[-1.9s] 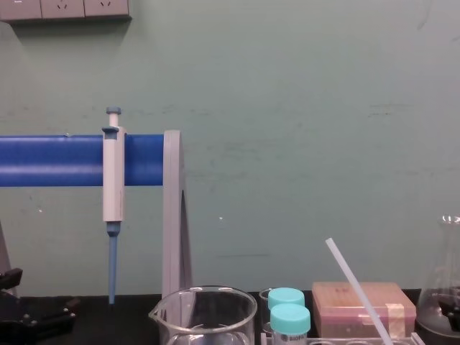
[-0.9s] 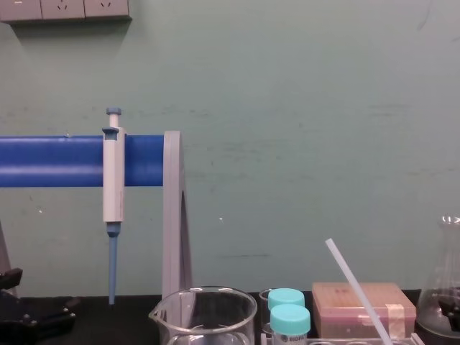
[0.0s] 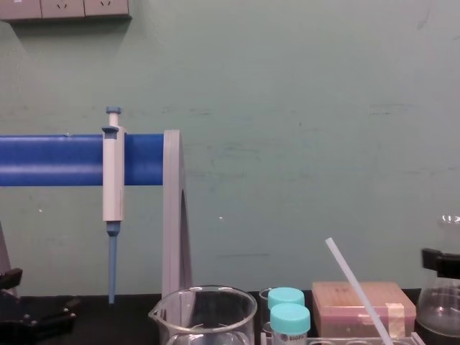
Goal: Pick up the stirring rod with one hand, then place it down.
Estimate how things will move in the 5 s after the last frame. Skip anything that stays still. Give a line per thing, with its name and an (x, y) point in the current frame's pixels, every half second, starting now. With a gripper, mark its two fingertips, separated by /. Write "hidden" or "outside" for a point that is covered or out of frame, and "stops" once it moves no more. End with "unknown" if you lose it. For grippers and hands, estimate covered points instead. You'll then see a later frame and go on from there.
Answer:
translucent white stirring rod: (379, 326) (379, 326) (379, 326) (379, 326) (379, 326) (381, 326) (381, 317) (384, 298) (392, 239) (398, 131) (393, 136)
right black gripper: (424, 259)/(459, 243) (390, 275)/(425, 254) (355, 290)/(390, 265) (321, 306)/(355, 277) (327, 300)/(349, 280) (336, 294)/(345, 285) (340, 281)/(344, 275) (346, 257)/(350, 252) (361, 194)/(367, 190) (374, 84)/(381, 80) (368, 91)/(374, 87)

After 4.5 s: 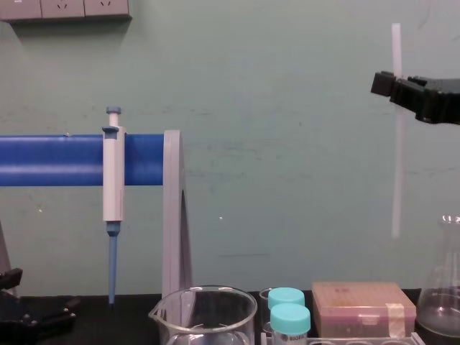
translucent white stirring rod: (398, 131) (393, 136) (390, 142) (390, 145) (389, 148) (388, 149) (388, 150) (390, 152) (399, 183) (398, 216) (397, 250)
right black gripper: (374, 84)/(381, 80) (368, 91)/(374, 87) (364, 96)/(370, 92) (363, 99)/(369, 95) (362, 101)/(369, 98) (361, 103)/(367, 99) (361, 103)/(367, 100) (362, 105)/(369, 101) (368, 132)/(374, 128) (366, 167)/(372, 162) (364, 201)/(370, 196)

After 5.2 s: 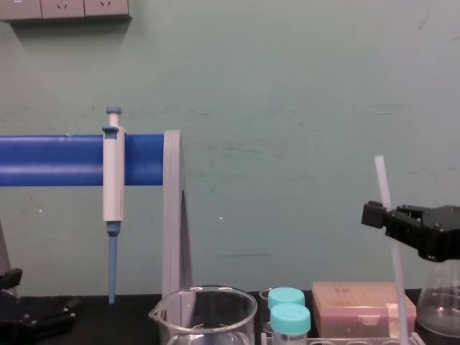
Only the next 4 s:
translucent white stirring rod: (397, 263) (395, 292) (392, 312) (392, 318) (386, 322) (384, 324) (382, 325) stops
right black gripper: (364, 215)/(369, 210) (362, 244)/(367, 239) (359, 266)/(364, 261) (358, 274)/(363, 268) (351, 274)/(365, 263) (374, 282)/(384, 270) (405, 291)/(407, 281) (436, 300)/(431, 291) (436, 297)/(430, 288)

